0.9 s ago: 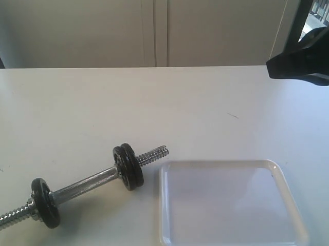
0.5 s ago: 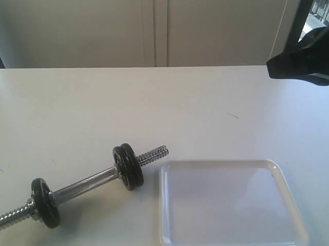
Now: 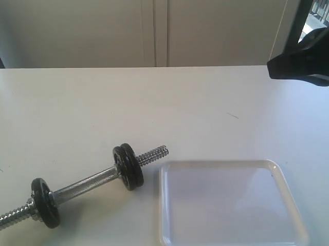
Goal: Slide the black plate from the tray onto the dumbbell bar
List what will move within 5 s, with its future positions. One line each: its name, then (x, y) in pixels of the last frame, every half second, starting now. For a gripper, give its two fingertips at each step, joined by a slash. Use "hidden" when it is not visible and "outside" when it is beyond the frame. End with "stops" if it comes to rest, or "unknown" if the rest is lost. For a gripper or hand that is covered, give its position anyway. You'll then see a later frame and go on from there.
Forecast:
robot's right gripper: (270, 69)/(270, 69) (270, 69)/(270, 69) (270, 68)/(270, 68) (304, 41)/(304, 41) (322, 63)/(322, 63) outside outside (308, 214)/(308, 214) outside outside outside

